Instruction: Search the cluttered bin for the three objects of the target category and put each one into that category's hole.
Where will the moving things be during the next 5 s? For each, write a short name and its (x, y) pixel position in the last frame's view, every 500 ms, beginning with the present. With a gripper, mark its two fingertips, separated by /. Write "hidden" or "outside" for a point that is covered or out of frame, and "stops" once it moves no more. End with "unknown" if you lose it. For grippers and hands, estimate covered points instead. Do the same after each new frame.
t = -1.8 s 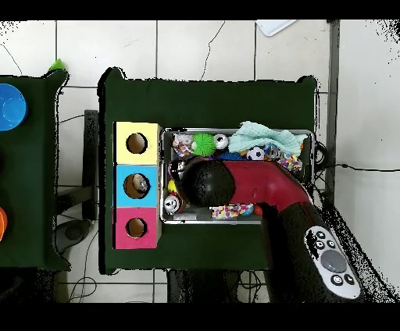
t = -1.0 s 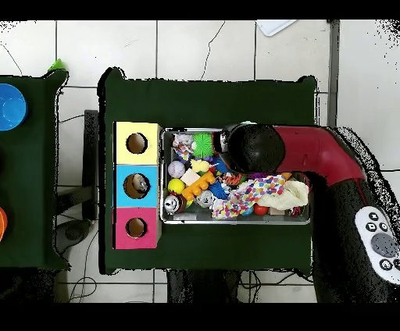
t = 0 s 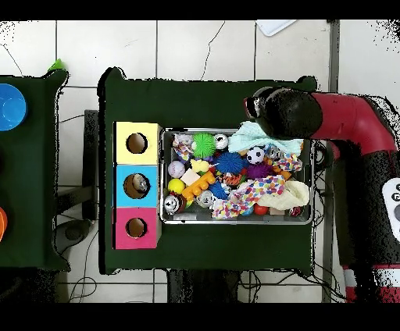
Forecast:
gripper: (260, 98)/(273, 92) (269, 98)/(282, 91) (267, 107)/(280, 101) (267, 119)/(279, 113) (269, 124)/(281, 117) (266, 123)/(277, 115) (271, 124)/(282, 116) (277, 125)/(288, 118) (281, 130)/(292, 123) (277, 133)/(289, 126) (269, 137)/(281, 131)

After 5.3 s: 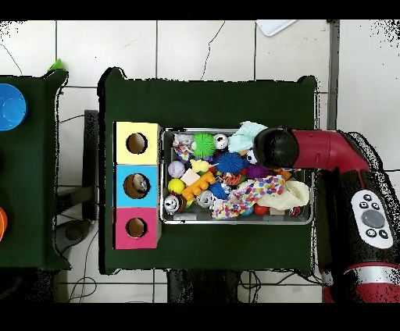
gripper: (268, 139)/(279, 133) (267, 146)/(278, 140) (267, 149)/(278, 143) (267, 144)/(278, 137) (266, 142)/(276, 135) (266, 145)/(276, 138) (273, 150)/(282, 143) (273, 154)/(282, 147) (273, 156)/(283, 148) (273, 157)/(282, 150) (275, 161)/(283, 153)

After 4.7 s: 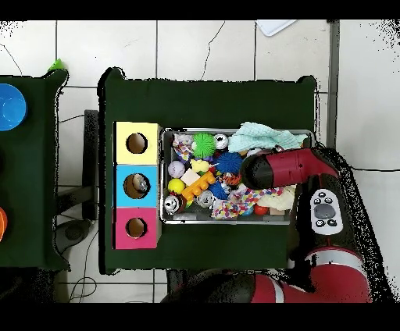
gripper: (274, 159)/(283, 151) (276, 161)/(284, 154) (276, 160)/(285, 153) (277, 159)/(287, 153) (283, 160)/(283, 160) (282, 160)/(282, 160) (278, 162)/(288, 157) (274, 167)/(285, 162) (270, 173)/(281, 168) (269, 163)/(280, 157) (260, 150)/(271, 143)

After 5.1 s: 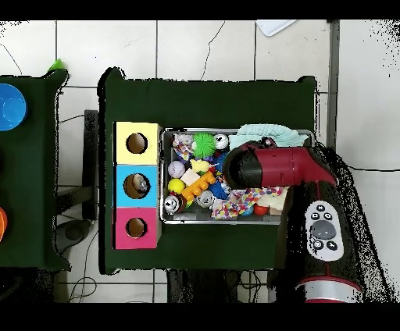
gripper: (259, 149)/(269, 142) (251, 146)/(261, 139) (253, 144)/(262, 136) (256, 144)/(265, 135) (258, 144)/(267, 135) (256, 140)/(265, 132) (253, 141)/(261, 133) (260, 142)/(269, 135) (262, 141)/(268, 136) (265, 138)/(265, 138) (260, 148)/(260, 148)

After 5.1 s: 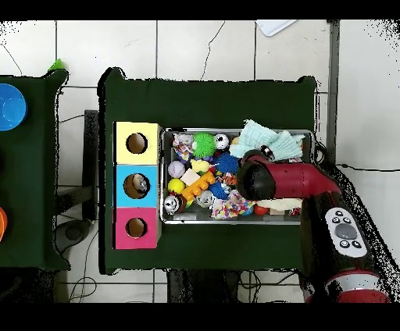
mint green cloth: (266, 144) (248, 155) (226, 169) (216, 182) (214, 184) stops
small soccer ball: hidden hidden (252, 157) (253, 156) (257, 155) (260, 154) (260, 154) (260, 154) (260, 154) (260, 154) hidden
gripper: (257, 151)/(257, 151) (231, 162)/(231, 162) (208, 180)/(208, 180) (199, 194)/(199, 194) (199, 201)/(210, 195) (214, 199)/(226, 194) (230, 193)/(243, 189) (246, 172)/(259, 168) (253, 162)/(266, 157) (253, 154)/(265, 149) (254, 146)/(266, 140)

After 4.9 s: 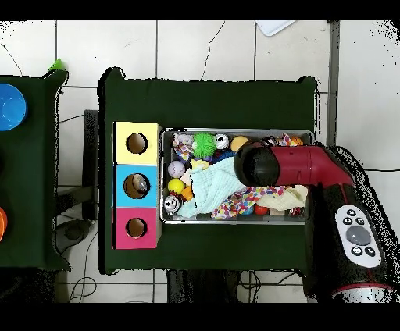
gripper: (254, 148)/(265, 142) (258, 136)/(270, 129) (262, 129)/(272, 122) (263, 132)/(272, 124) (263, 133)/(273, 124) (264, 133)/(273, 124) (276, 135)/(285, 126) (283, 137)/(293, 129) (277, 141)/(286, 132) (271, 147)/(279, 139) (273, 153)/(281, 144)

